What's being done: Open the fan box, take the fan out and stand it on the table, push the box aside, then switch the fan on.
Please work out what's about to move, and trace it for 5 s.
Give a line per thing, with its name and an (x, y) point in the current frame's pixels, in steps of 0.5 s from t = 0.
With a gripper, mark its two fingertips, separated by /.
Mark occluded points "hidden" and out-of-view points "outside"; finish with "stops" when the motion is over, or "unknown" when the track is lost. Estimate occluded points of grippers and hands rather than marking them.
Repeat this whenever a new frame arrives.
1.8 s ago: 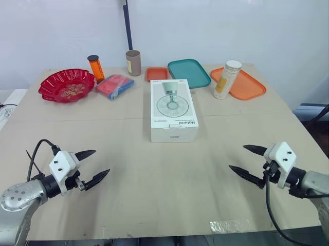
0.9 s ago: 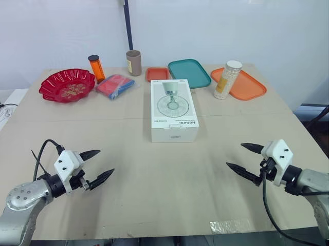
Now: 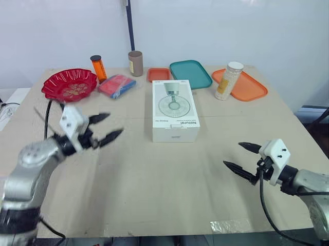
left gripper: (110, 114)/(124, 129) (144, 117)/(147, 121) (158, 113)/(159, 114) (167, 112)/(168, 114) (170, 112)/(171, 114) (170, 113)/(171, 115) (170, 114)/(172, 116) (172, 115)/(173, 117) (175, 117)/(176, 119) stops
right gripper: (238, 143)/(223, 161) (236, 139)/(221, 157) (233, 138)/(218, 155) (229, 137)/(213, 154) (208, 120)/(193, 141) (195, 112)/(181, 132) (188, 108)/(174, 127) (188, 107)/(175, 126) (191, 101)/(177, 119) (192, 106)/(178, 125) (193, 104)/(179, 123)

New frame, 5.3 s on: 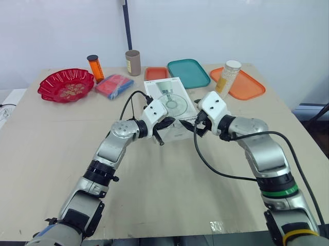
left gripper: (174, 118)/(175, 120) (174, 118)/(175, 120) (173, 118)/(174, 120) (172, 118)/(173, 120) (172, 117)/(173, 119) (171, 116)/(172, 118) (171, 116)/(172, 118) (171, 117)/(172, 119) (169, 117)/(170, 119) (167, 117)/(168, 119) (165, 117)/(166, 119)
right gripper: (194, 101)/(179, 120) (190, 109)/(177, 128) (189, 106)/(175, 125) (189, 105)/(175, 123) (191, 105)/(177, 123) (191, 108)/(177, 126) (188, 106)/(174, 125) (190, 101)/(175, 120) (200, 110)/(186, 129) (199, 116)/(187, 136) (197, 122)/(186, 142)

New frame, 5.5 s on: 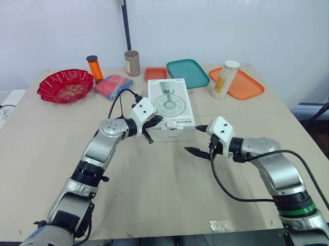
white fan box: (170, 111) (172, 112) (173, 112) (173, 114) (172, 117) stops
right gripper: (194, 127)/(184, 148) (195, 127)/(186, 149) (192, 130)/(184, 152) (189, 138)/(182, 161) (186, 147)/(180, 169) (193, 136)/(182, 151) (194, 134)/(182, 148) (193, 135)/(182, 150) (195, 135)/(184, 150) (195, 131)/(183, 146) (193, 133)/(181, 148)

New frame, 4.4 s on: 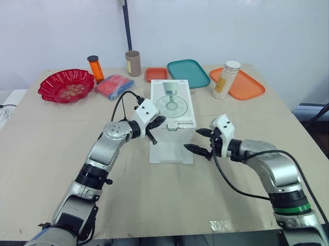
left gripper: (165, 117)/(166, 119) (164, 117)/(165, 119) (165, 118)/(166, 120) (158, 114)/(159, 116) (138, 113)/(139, 115) (131, 119)/(132, 121) (144, 113)/(145, 115) (155, 111)/(156, 113) (158, 112)/(159, 114) stops
right gripper: (195, 131)/(184, 145) (193, 133)/(182, 148) (192, 135)/(180, 151) (192, 134)/(180, 150) (189, 128)/(180, 143) (182, 120)/(172, 135) (182, 117)/(170, 131) (181, 116)/(169, 129) (177, 126)/(166, 143) (171, 134)/(164, 148) (165, 139)/(162, 144)

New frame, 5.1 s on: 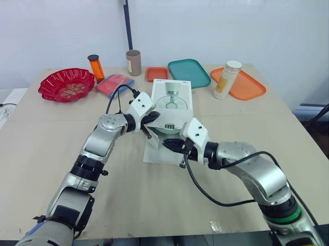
left gripper: (159, 113)/(160, 115) (159, 113)/(160, 115) (161, 113)/(162, 115) (162, 113)/(163, 115) (162, 113)/(163, 116) (162, 114)/(163, 116) (162, 114)/(163, 116) (162, 114)/(163, 116) (160, 113)/(161, 115) (159, 118)/(160, 120) (163, 134)/(165, 135)
right gripper: (163, 140)/(162, 143) (162, 139)/(161, 142) (169, 138)/(168, 140) (184, 142)/(183, 144) (196, 141)/(195, 143) (199, 134)/(199, 137) (195, 128)/(195, 130) (189, 120)/(188, 122) (181, 113)/(179, 116) (177, 116)/(176, 118) (176, 116)/(175, 118)

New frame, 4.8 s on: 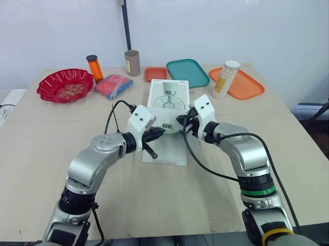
left gripper: (164, 129)/(166, 131) (162, 141)/(163, 142) (142, 136)/(144, 137) (133, 130)/(135, 131) (131, 123)/(133, 124) (133, 119)/(135, 121) (138, 119)/(140, 120) (141, 118)/(143, 120) (132, 117)/(133, 119) (136, 123)/(137, 125) (141, 128)/(142, 130)

